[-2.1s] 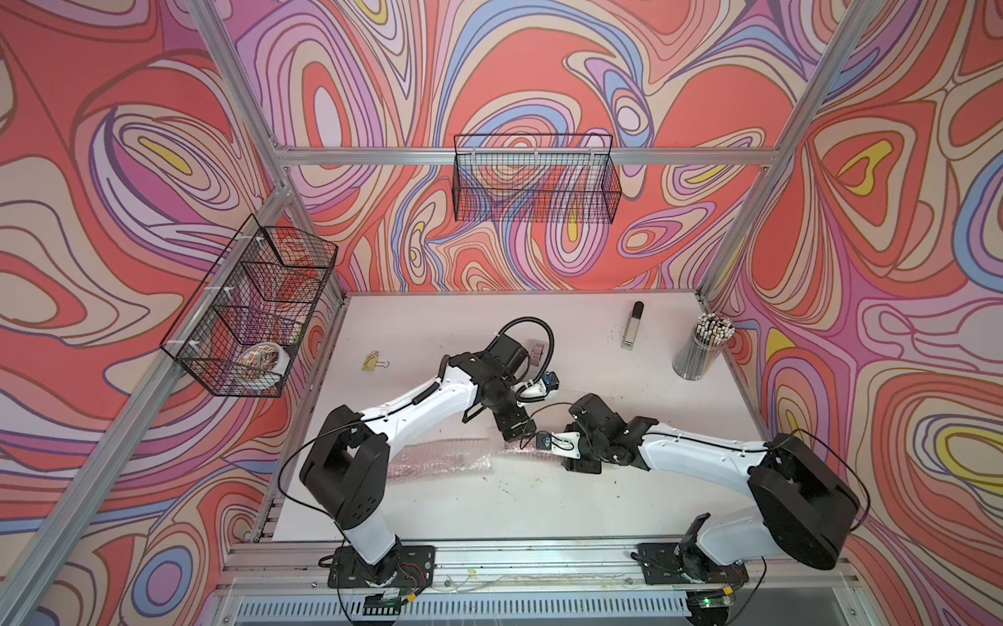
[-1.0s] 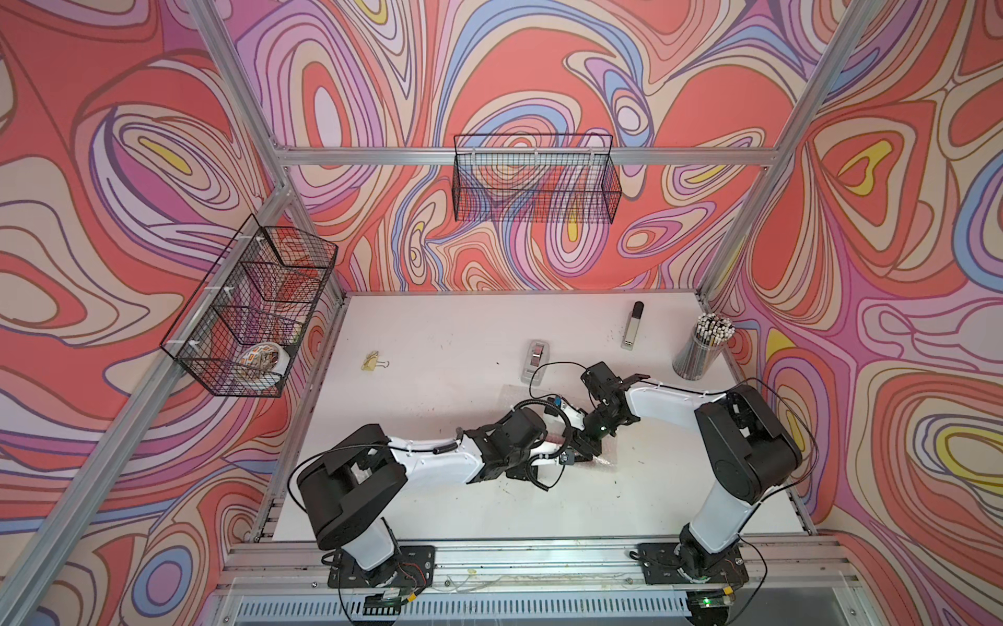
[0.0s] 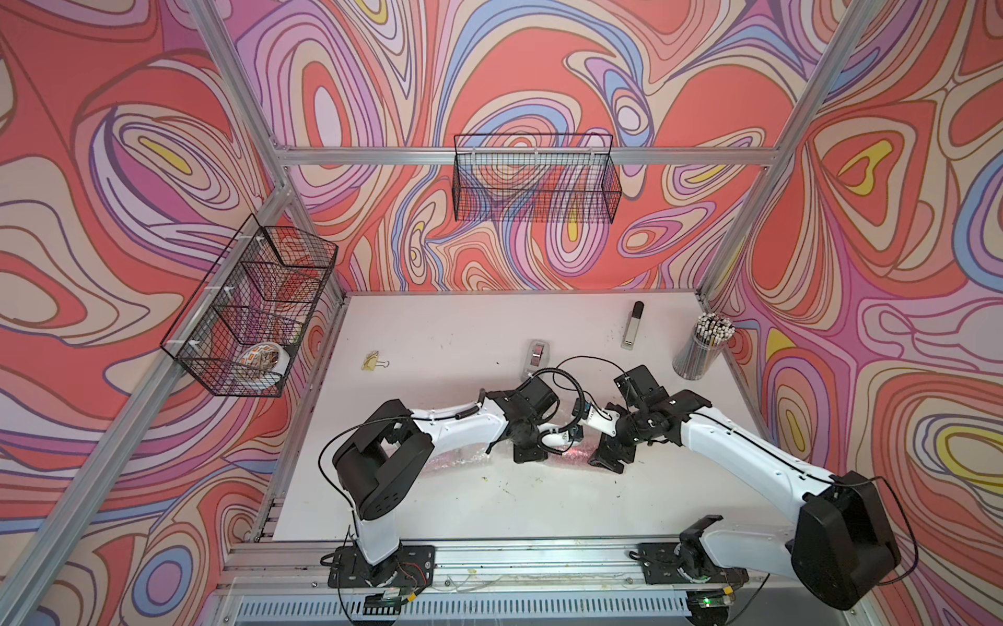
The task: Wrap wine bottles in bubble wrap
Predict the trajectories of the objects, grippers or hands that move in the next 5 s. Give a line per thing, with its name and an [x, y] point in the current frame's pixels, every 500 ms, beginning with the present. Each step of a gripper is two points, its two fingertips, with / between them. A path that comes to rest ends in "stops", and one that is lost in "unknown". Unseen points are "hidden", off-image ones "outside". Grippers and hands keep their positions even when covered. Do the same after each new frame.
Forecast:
robot's left gripper: [542, 443]/[543, 459] [541, 442]/[544, 457] [542, 443]/[545, 457] [542, 436]/[548, 459] [509, 392]/[522, 427] [502, 398]/[515, 433] [503, 401]/[517, 435] [489, 385]/[516, 406] [509, 370]/[531, 370] [520, 362]/[537, 359] [527, 364]/[538, 361]
robot's right gripper: [590, 463]/[598, 428] [607, 486]/[606, 442] [588, 469]/[582, 431] [583, 459]/[581, 437] [570, 476]/[571, 453] [570, 479]/[571, 459] [574, 479]/[577, 453] [564, 436]/[574, 408] [547, 373]/[563, 371] [546, 359]/[558, 361] [545, 361]/[554, 362]

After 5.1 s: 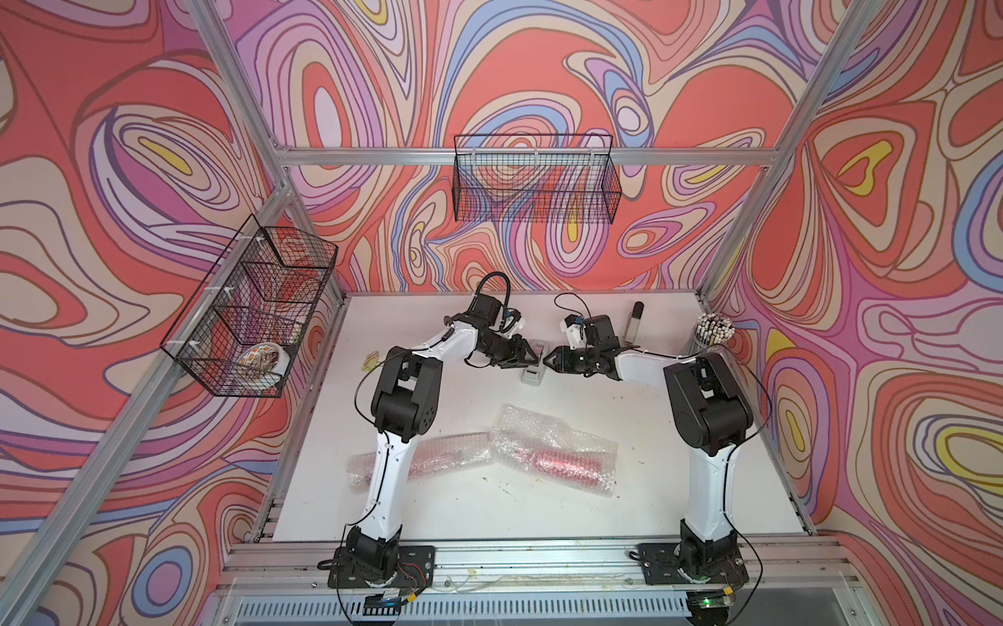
robot's left gripper: [529, 364]/[538, 361] [533, 364]/[539, 362] [535, 366]/[537, 365] [534, 367]/[540, 365] [536, 369]/[541, 367] [540, 370]/[540, 370] [539, 370]/[540, 370] [541, 379]/[541, 378] [538, 399]/[539, 399] stops

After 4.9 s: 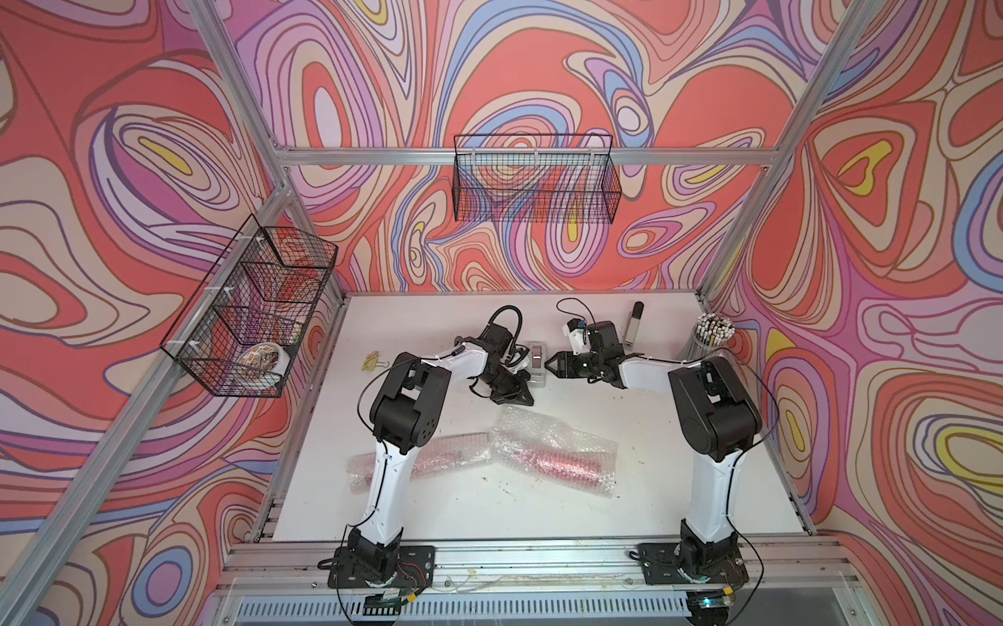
robot's left gripper: [533, 404]/[533, 404] [528, 388]/[528, 388] [508, 400]/[509, 400] [500, 409]/[500, 409] [494, 414]/[495, 414] [491, 415]/[492, 414] [488, 412]/[489, 412] [496, 410]/[496, 410] [526, 423]/[527, 422] [538, 445]/[538, 445] [533, 456]/[533, 456]
robot's right gripper: [546, 364]/[559, 364] [552, 385]/[567, 373] [550, 420]/[559, 407] [544, 440]/[551, 428] [542, 454]/[545, 436] [535, 474]/[540, 448] [532, 468]/[537, 450] [535, 468]/[538, 454] [539, 468]/[541, 454] [539, 469]/[541, 454] [541, 479]/[548, 447]

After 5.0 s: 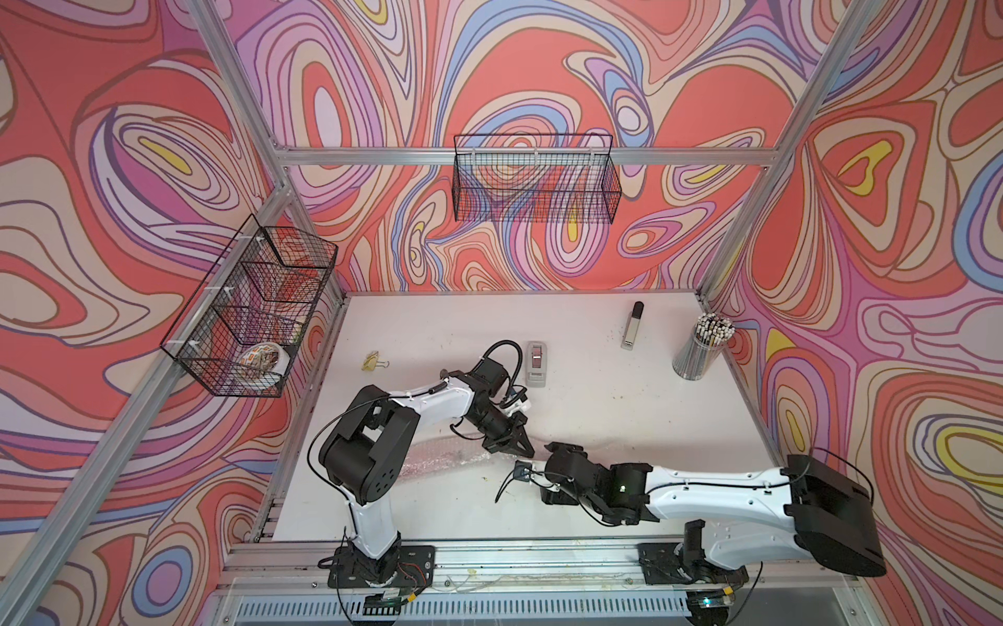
robot's left gripper: [533, 456]/[533, 456] [533, 456]/[533, 456] [533, 456]/[533, 456] [533, 453]/[533, 453] [534, 439]/[535, 439] [551, 456]/[551, 456] [549, 466]/[550, 466] stops
robot's right gripper: [541, 479]/[548, 447] [560, 486]/[567, 444] [565, 490]/[565, 453] [563, 471]/[564, 449] [563, 470]/[564, 449] [563, 471]/[564, 449] [563, 471]/[564, 449] [563, 472]/[564, 449] [563, 478]/[564, 447] [553, 451]/[566, 423] [553, 450]/[562, 434]

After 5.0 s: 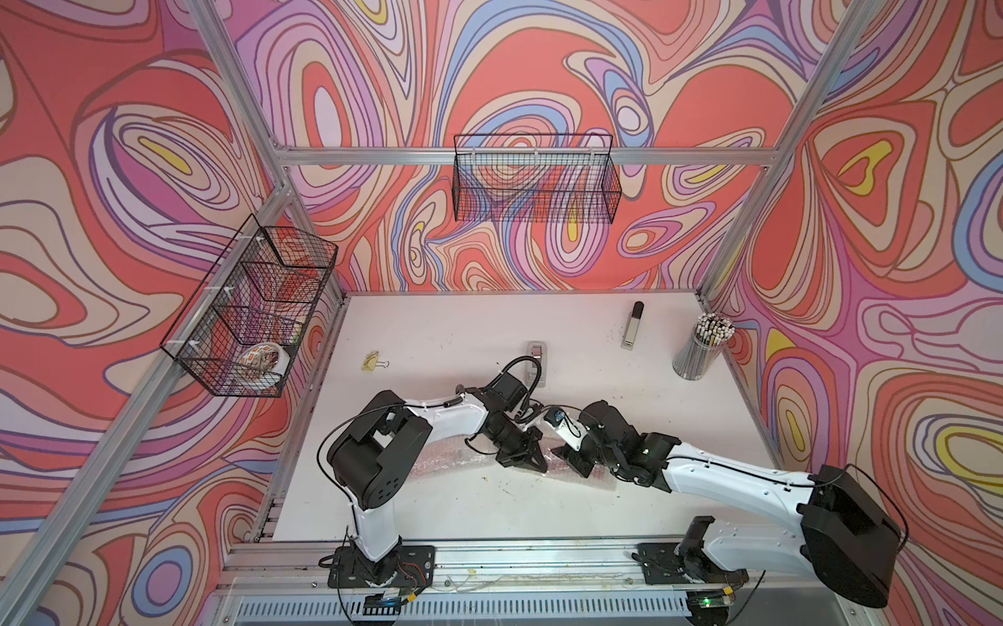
robot's left gripper: [546, 471]/[546, 471] [546, 471]/[546, 471] [542, 472]/[547, 471] [528, 472]/[540, 472] [509, 466]/[524, 467] [516, 479]/[519, 478] [548, 472]/[549, 472] [540, 479]/[540, 479] [549, 477]/[550, 477] [546, 473]/[547, 473] [527, 482]/[536, 479]

